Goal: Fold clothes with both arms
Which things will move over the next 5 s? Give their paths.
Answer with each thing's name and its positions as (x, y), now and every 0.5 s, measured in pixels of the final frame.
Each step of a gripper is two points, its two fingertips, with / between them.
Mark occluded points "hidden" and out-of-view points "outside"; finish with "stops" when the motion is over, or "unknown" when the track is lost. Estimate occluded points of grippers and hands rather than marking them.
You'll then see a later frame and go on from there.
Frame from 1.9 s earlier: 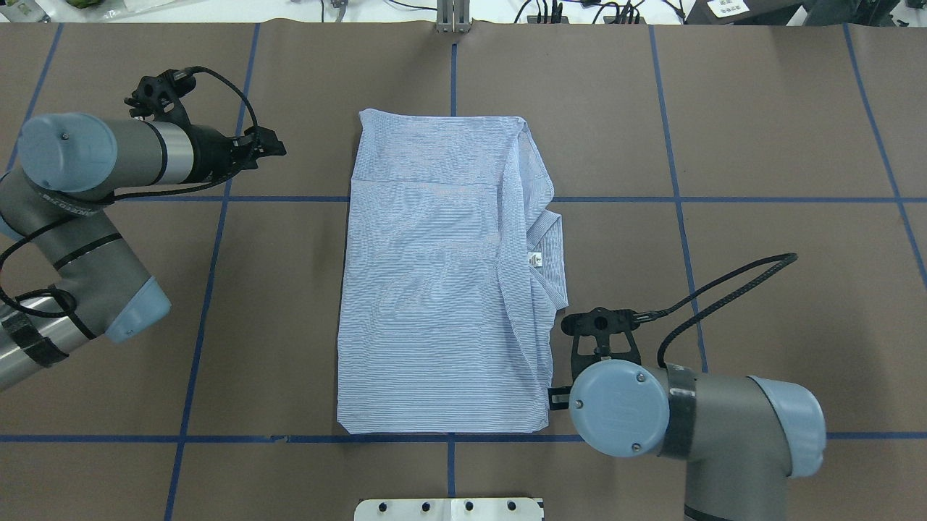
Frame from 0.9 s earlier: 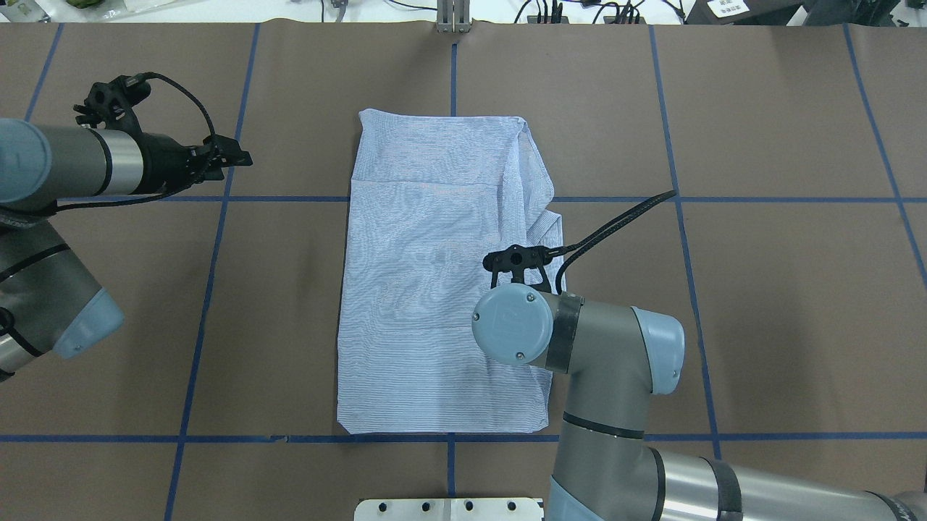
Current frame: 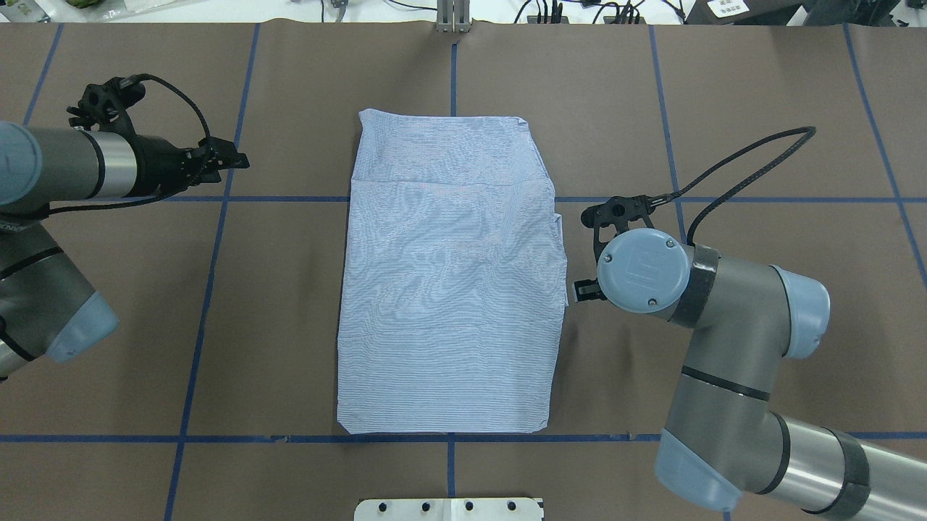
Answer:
robot's left gripper: (221, 175)/(247, 162) (222, 177)/(248, 163) (223, 178)/(249, 165) (223, 178)/(249, 165) (223, 177)/(249, 164) (223, 176)/(249, 162) (222, 175)/(248, 162) (223, 176)/(249, 162) (256, 205)/(279, 186) (311, 328)/(334, 305) (330, 407)/(355, 384)
robot's right gripper: (598, 292)/(656, 281) (544, 315)/(601, 332) (517, 356)/(559, 399) (507, 374)/(540, 424) (506, 375)/(533, 426) (509, 378)/(534, 427) (512, 385)/(529, 418) (516, 399)/(517, 401) stops

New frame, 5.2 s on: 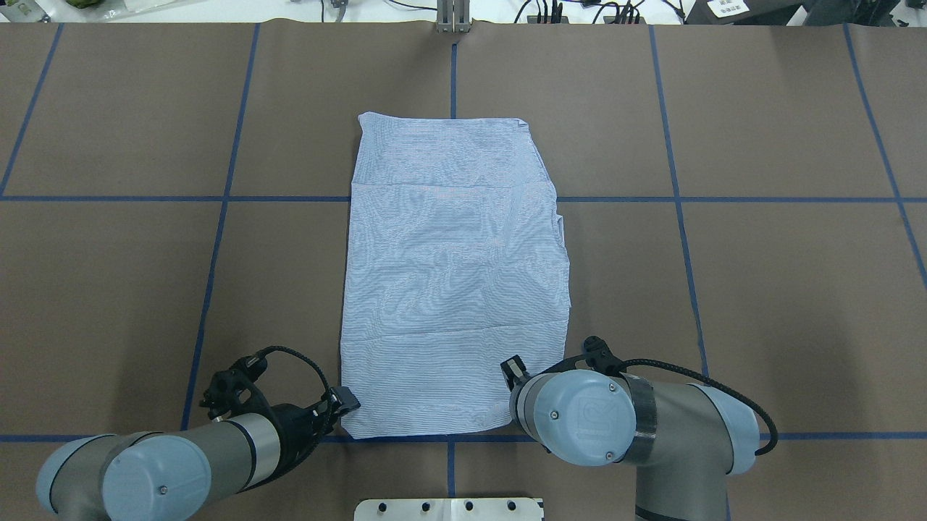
light blue striped shirt: (452, 279) (453, 280) (454, 282) (455, 268) (454, 236) (451, 216) (450, 202) (451, 192) stops
robot's left gripper: (332, 422)/(358, 400) (345, 430)/(361, 417) (358, 421)/(358, 421) (366, 389)/(366, 388) (360, 261)/(361, 260) (353, 182)/(354, 181) (359, 147)/(359, 147) (341, 108)/(348, 100) (307, 95)/(332, 69) (249, 112)/(280, 98) (95, 108)/(127, 116)
robot's right gripper: (520, 399)/(521, 401) (520, 398)/(521, 401) (521, 398)/(522, 400) (525, 390)/(527, 392) (535, 300)/(536, 302) (514, 204)/(515, 206) (503, 158)/(504, 159) (503, 115)/(510, 125) (514, 65)/(543, 97) (573, 87)/(615, 117) (704, 116)/(757, 130)

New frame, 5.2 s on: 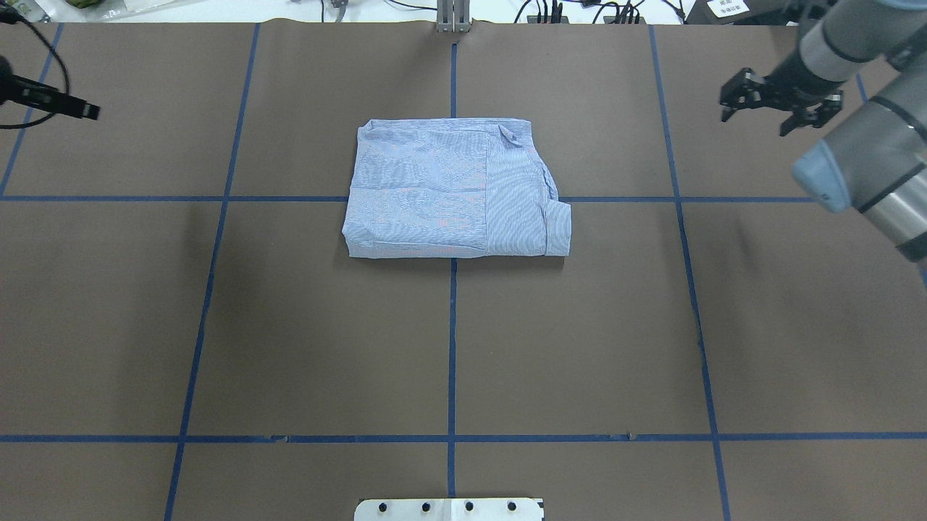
robot's left gripper: (34, 100)/(66, 113) outside outside outside outside outside outside outside outside outside outside
robot's right gripper: (751, 121)/(806, 132) (890, 142)/outside outside outside outside outside outside outside outside outside outside

